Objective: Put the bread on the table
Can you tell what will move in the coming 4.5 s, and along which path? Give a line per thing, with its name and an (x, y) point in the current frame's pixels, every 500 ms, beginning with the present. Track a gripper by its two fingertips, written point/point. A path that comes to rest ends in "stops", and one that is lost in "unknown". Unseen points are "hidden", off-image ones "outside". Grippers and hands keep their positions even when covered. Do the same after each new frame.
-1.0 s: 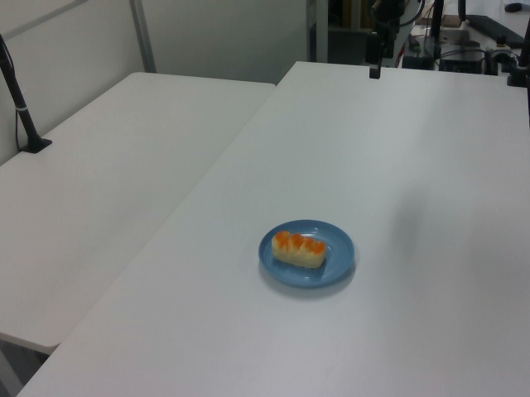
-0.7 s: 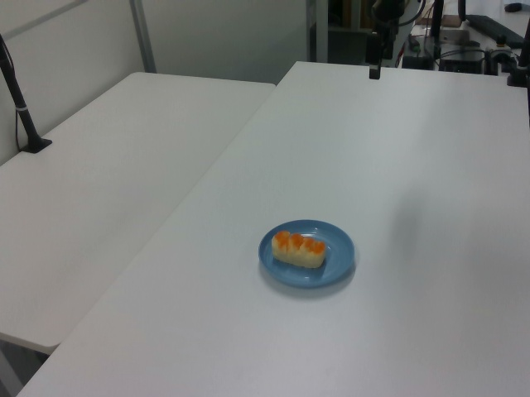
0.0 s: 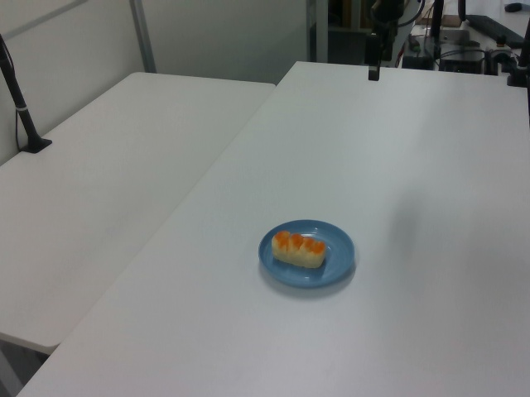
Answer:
bread with orange top: (298, 250) (298, 250) (298, 250) (298, 250) (296, 242) (311, 218) (376, 203) (390, 194) stops
gripper: (385, 63)/(373, 81) (344, 120)/(336, 140) (313, 205)/(303, 231) (309, 235)/(297, 261) (302, 245)/(296, 257) (313, 216)/(311, 222) (387, 208)/(386, 214) (396, 193)/(394, 208) (385, 147)/(380, 172) (376, 92)/(366, 113)

